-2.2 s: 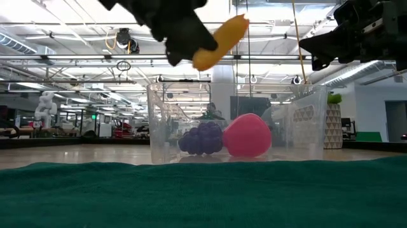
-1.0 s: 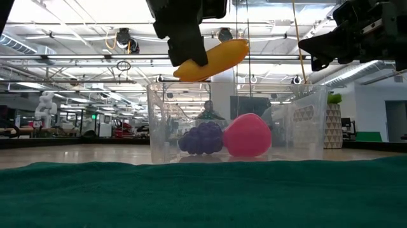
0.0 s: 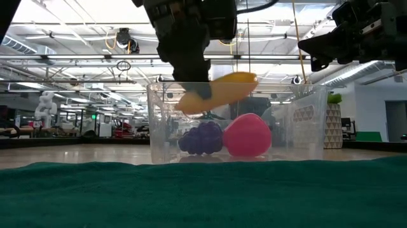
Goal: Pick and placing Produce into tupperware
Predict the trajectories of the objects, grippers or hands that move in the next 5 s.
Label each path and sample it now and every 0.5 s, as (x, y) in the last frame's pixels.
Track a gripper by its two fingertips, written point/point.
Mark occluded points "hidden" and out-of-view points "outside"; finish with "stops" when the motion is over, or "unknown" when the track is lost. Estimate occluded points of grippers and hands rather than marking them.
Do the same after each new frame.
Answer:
yellow toy banana: (217, 93) (214, 112) (212, 128) (211, 138) (211, 142) (212, 146) (212, 146) (210, 146) (208, 146) stops
clear plastic bin: (237, 123) (237, 123) (235, 123) (233, 123) (233, 123) (232, 123) (232, 123) (230, 123) (227, 123) (224, 123) (223, 122)
robot's left gripper: (210, 104)/(208, 95) (208, 129)/(205, 123) (206, 133)/(201, 128) (205, 146)/(199, 142) (203, 154)/(197, 152) (204, 157)/(197, 155) (204, 158)/(197, 156) (207, 159)/(198, 156) (206, 157)/(196, 152) (200, 155)/(189, 150) (200, 155)/(187, 151)

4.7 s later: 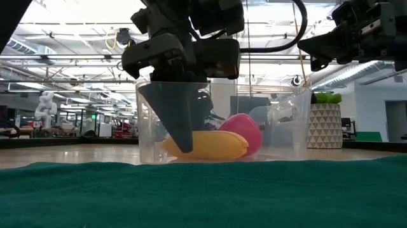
robot's left gripper: (200, 155)/(187, 151) (199, 154)/(189, 151) (200, 154)/(190, 151) (200, 145)/(190, 143) (204, 129)/(193, 126) (203, 129)/(192, 127) (203, 129)/(192, 128) (199, 122)/(191, 120) (198, 122)/(190, 120) (198, 122)/(192, 120) (195, 121)/(194, 121)

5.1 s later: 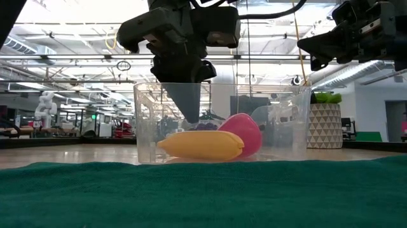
robot's left gripper: (194, 121)/(194, 121) (190, 123)/(189, 122) (196, 94)/(195, 94) (207, 79)/(206, 79) (217, 37)/(217, 37) outside outside outside outside outside outside

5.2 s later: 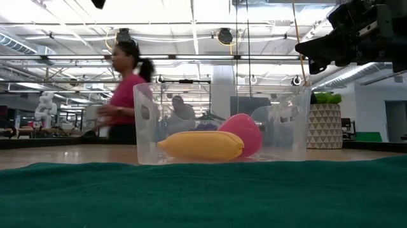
robot's left gripper: outside outside (135, 14)/(134, 14) (131, 35)/(131, 35) (128, 37)/(127, 37) (118, 35)/(118, 35) (111, 39)/(110, 39) (108, 44)/(108, 43) (109, 42)/(109, 42) (114, 47)/(114, 46) (114, 51)/(114, 51)
robot's right gripper: (296, 56)/(296, 56) (296, 57)/(296, 57) (296, 58)/(296, 58) (290, 57)/(290, 57) (294, 45)/(294, 45) (301, 36)/(301, 36) (306, 34)/(306, 34) (311, 33)/(311, 33) (317, 28)/(317, 28) (319, 45)/(319, 45) (318, 47)/(318, 47)

